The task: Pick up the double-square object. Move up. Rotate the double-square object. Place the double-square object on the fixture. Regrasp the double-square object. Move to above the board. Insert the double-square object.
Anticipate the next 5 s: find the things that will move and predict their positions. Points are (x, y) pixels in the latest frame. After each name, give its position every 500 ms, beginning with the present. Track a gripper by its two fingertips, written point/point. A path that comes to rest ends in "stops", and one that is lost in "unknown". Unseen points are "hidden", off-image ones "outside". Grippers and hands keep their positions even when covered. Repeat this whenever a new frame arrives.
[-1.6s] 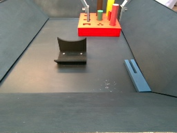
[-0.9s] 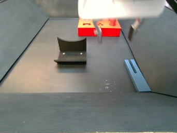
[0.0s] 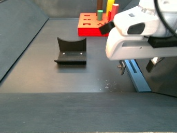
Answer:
blue slotted double-square block: (137, 76) (136, 76) (135, 76) (130, 76) (125, 76) (125, 76) (125, 76) (124, 76) (119, 76) (119, 75) (118, 72)
gripper: (123, 73)/(146, 70) (122, 78)/(144, 76) (120, 79)/(142, 77) (114, 79)/(135, 78) (103, 75)/(126, 74) (102, 71)/(125, 70) (107, 74)/(129, 73) (107, 76)/(129, 75) (113, 75)/(123, 75) (113, 74)/(123, 73) (111, 71)/(121, 71)

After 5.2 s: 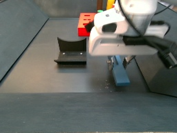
blue slotted double-square block: (119, 68) (116, 53) (114, 47) (114, 44) (114, 45) (115, 45) stops
gripper: (112, 68)/(122, 67) (108, 51)/(118, 51) (108, 45)/(118, 46) (108, 44)/(118, 47) (109, 43)/(118, 48) (110, 43)/(116, 48) (112, 42)/(115, 49) (114, 43)/(113, 48) (115, 43)/(111, 48) (117, 44)/(109, 47) (118, 45)/(108, 46)

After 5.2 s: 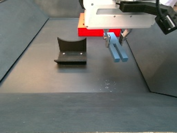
blue slotted double-square block: (116, 46) (115, 49) (113, 59) (111, 64) stops
gripper: (118, 45)/(108, 46) (118, 48)/(108, 48) (116, 59)/(107, 59) (119, 64)/(100, 64) (121, 55)/(100, 55) (125, 43)/(102, 43) (123, 43)/(103, 47) (120, 41)/(106, 49) (116, 39)/(110, 51) (113, 39)/(114, 52) (109, 39)/(118, 52)

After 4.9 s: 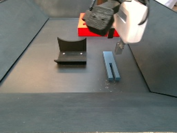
blue slotted double-square block: (111, 65) (111, 65) (111, 65) (111, 65) (111, 65) (111, 65) (111, 65) (111, 64) (112, 57) (114, 47) (118, 34)
gripper: (110, 39)/(117, 52) (106, 39)/(121, 52) (104, 40)/(124, 50) (102, 42)/(125, 48) (102, 44)/(125, 46) (102, 50)/(124, 51) (101, 59)/(121, 60) (105, 64)/(114, 65) (106, 56)/(116, 57) (107, 46)/(118, 46) (110, 32)/(121, 33)

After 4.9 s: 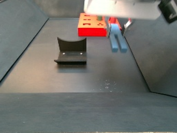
blue slotted double-square block: (117, 37) (121, 22) (108, 16) (96, 14) (86, 13) (77, 13) (71, 13) (71, 21) (71, 31) (72, 41) (72, 42)
gripper: (109, 36)/(120, 37) (111, 21)/(123, 22) (100, 15)/(112, 17) (89, 13)/(101, 14) (80, 12)/(92, 14) (71, 13)/(82, 14) (65, 12)/(76, 13) (66, 14)/(77, 15) (67, 32)/(76, 32) (67, 42)/(76, 42) (62, 43)/(81, 42)

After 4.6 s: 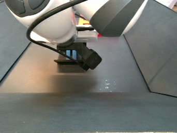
gripper: (67, 42)/(76, 42) (61, 41)/(81, 41) (58, 27)/(80, 27) (56, 11)/(79, 10) outside outside outside outside outside outside outside

